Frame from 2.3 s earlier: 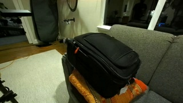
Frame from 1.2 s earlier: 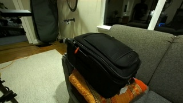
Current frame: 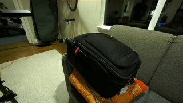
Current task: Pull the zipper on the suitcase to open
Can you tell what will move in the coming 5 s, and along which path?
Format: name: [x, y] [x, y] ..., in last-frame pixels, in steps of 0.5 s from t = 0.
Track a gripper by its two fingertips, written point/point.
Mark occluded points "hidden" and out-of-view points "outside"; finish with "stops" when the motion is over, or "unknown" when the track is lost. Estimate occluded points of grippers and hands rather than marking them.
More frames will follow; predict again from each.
robot gripper: outside [21, 7]/[15, 6] [34, 14]/[29, 13] [46, 19]/[40, 18] [50, 22]/[44, 20] [54, 26]/[49, 23] [60, 31]/[54, 27] [63, 36]/[57, 32] [64, 42]/[59, 37] [66, 45]/[61, 39] [68, 47]/[63, 41]

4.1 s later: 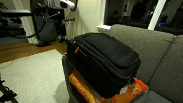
robot gripper: [65, 43]/[60, 38] [66, 45]/[61, 40] [68, 47]/[63, 42] [70, 49]/[65, 43] [71, 48]/[67, 43] [72, 48]/[68, 43] [73, 50]/[69, 45] [75, 50]/[71, 45] [76, 48]/[74, 46] [76, 48]/[75, 47] [77, 49]/[76, 48]

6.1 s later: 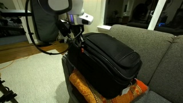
robot gripper: [82, 51]/[81, 50] [86, 53]/[85, 52] [90, 56]/[89, 55] [94, 58]/[93, 57] [95, 60]/[94, 59] [97, 62]/[95, 61] [97, 63]/[96, 62] stops

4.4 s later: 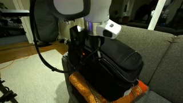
robot gripper: [98, 63]/[97, 62] [98, 63]/[97, 63] [102, 70]/[101, 69] [106, 77]/[104, 76] [107, 79]/[104, 76] [107, 78]/[101, 73] [104, 74]/[96, 68] [103, 70]/[97, 64] [110, 70]/[106, 67] [109, 69]/[108, 68] [108, 68]/[107, 68]

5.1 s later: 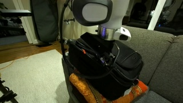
robot gripper: [108, 68]/[107, 68] [110, 70]/[109, 69] [111, 74]/[110, 73] [116, 83]/[115, 82] [125, 96]/[123, 95] [120, 92]/[118, 91] [117, 87]/[113, 83] [116, 82]/[110, 76] [114, 79]/[109, 74] [114, 78]/[110, 75] [113, 77]/[112, 75]

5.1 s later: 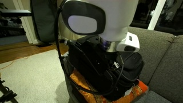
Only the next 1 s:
robot gripper: [113, 77]/[112, 76] [119, 84]/[118, 83] [125, 91]/[123, 90]

